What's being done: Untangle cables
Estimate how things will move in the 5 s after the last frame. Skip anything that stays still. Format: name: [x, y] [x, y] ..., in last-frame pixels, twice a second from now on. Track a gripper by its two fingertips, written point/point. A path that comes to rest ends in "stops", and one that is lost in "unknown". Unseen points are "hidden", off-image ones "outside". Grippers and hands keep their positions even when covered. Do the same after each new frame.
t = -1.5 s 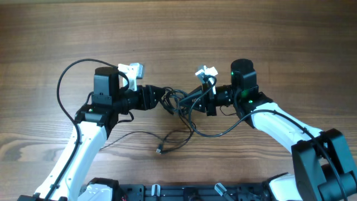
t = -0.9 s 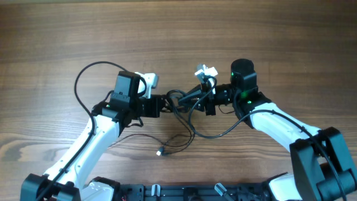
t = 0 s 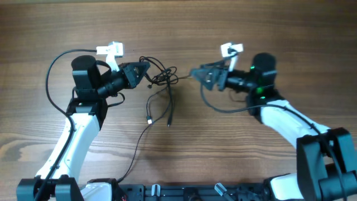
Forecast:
thick black cable: [164, 85] [171, 81] [178, 78] [216, 67] [219, 89] [211, 99] [217, 97] [218, 96] [220, 91] [219, 97] [209, 102]
long thin black cable: [151, 109] [158, 103] [165, 96] [202, 78] [216, 100] [210, 112] [214, 110] [215, 107] [203, 90] [180, 88] [179, 100]
thin black cable with silver plugs: [158, 85] [163, 81] [169, 78] [199, 73] [208, 90] [202, 104] [208, 101] [208, 100] [200, 88] [177, 84] [174, 96]
robot's left gripper: [149, 64]/[149, 64] [156, 67]/[156, 67] [160, 72]/[160, 72] [111, 76]/[111, 76] [147, 69]/[166, 74] [177, 70]/[197, 86] [189, 81]/[206, 99] [194, 83]/[206, 100] [182, 61]/[182, 61] [139, 81]/[150, 80] [148, 88]/[169, 83]
robot's right gripper: [190, 72]/[199, 68] [166, 76]/[176, 86] [183, 79]/[183, 79] [240, 53]/[240, 54] [226, 71]/[226, 71] [221, 84]/[221, 84] [228, 82]/[228, 82] [228, 83]/[228, 83] [240, 84]/[240, 84] [244, 80]/[261, 94] [205, 94]/[220, 93]

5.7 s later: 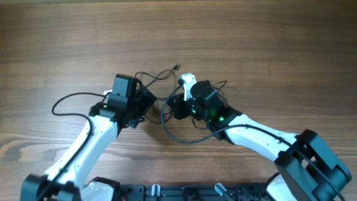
thick black cable: [206, 102] [226, 90] [304, 90] [274, 86] [263, 86] [262, 82] [263, 74] [262, 75] [259, 89] [267, 71] hidden
long thin black cable: [176, 98] [180, 100] [166, 102] [166, 94] stops
thin black cable with silver plugs: [167, 94] [172, 97] [160, 102] [161, 95] stops
robot's left gripper: [141, 114]/[154, 97] [161, 111]/[161, 111] [120, 111]/[120, 111] [129, 99]/[129, 98] [133, 98]/[133, 97] stops
robot's right gripper: [167, 99]/[168, 99] [227, 20]/[227, 20] outside [282, 52]/[282, 53] [271, 93]/[271, 94] [255, 113]/[270, 120] [255, 97]/[255, 97] [273, 64]/[281, 67] [250, 82]/[277, 83] [304, 44]/[304, 44] outside

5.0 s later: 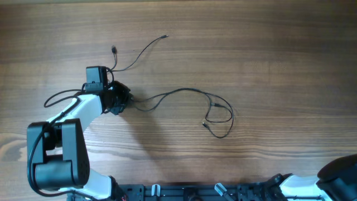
thick black cable: hidden hidden hidden [350, 114] [341, 122] [339, 124] stops
long thin black cable: [166, 92] [166, 92] [166, 92] [166, 92] [178, 88] [183, 87] [190, 86] [200, 86] [209, 85] [206, 88] [227, 76]
thin black cable with silver plugs: [162, 94] [162, 94] [162, 94] [162, 94] [173, 91] [176, 90] [180, 86] [184, 81] [189, 77] [186, 78] [177, 78]
robot's left gripper: [131, 98]/[132, 96] [131, 98]/[131, 97] [130, 98]/[131, 97] [131, 98]/[131, 97] [156, 90]/[157, 89] [154, 84]/[161, 77] [158, 82]/[164, 74] [148, 86]/[158, 72] [190, 82]/[201, 67] [221, 69]/[223, 59] [193, 96]/[193, 96]
robot's right gripper: outside outside outside outside [296, 34]/[317, 45] [178, 105]/[191, 86] [169, 108]/[177, 92] [208, 47]/[209, 47] [207, 49]/[208, 48] [194, 67]/[194, 67] [247, 31]/[247, 31]

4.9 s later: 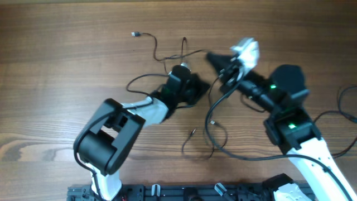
long thin black cable: [201, 92] [291, 40] [332, 47] [333, 42] [337, 44] stops
thin black cable with silver plugs: [181, 81] [170, 73] [185, 84] [183, 84] [188, 83] [219, 76] [220, 82] [234, 62] [260, 28] [258, 41] [261, 42]
robot's left gripper: [212, 84]/[212, 84] [170, 99]/[170, 99] [168, 101]/[168, 101] [169, 100]/[169, 100] [175, 91]/[175, 91] [217, 78]/[225, 76] [140, 94]/[158, 78] [92, 110]/[114, 90] stops
robot's right gripper: [209, 54]/[209, 54] outside outside [342, 28]/[346, 29] outside [296, 38]/[317, 55] [207, 67]/[227, 67] [208, 75]/[208, 75] outside [286, 27]/[287, 27] [248, 36]/[266, 33]

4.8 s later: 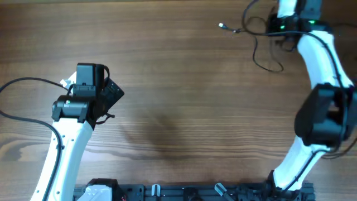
long thin black cable: [337, 44] [337, 44] [337, 44] [340, 43] [346, 57] [348, 69] [347, 70] [347, 65] [341, 49] [336, 37] [336, 37]
robot's right gripper: [267, 23]/[267, 23] [326, 16]/[353, 30] [317, 24]/[335, 35] [318, 24]/[319, 25] outside outside outside outside outside outside outside

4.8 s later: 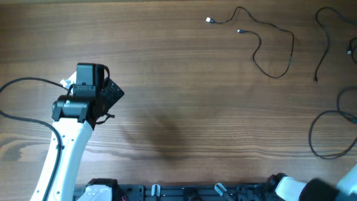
robot's right gripper: outside [320, 86]/[343, 109] [311, 100]/[330, 128] [302, 102]/[323, 126] [284, 116]/[309, 132] [275, 128]/[303, 134] [238, 114]/[267, 96] [241, 112]/[270, 99] [246, 108]/[275, 100] stops

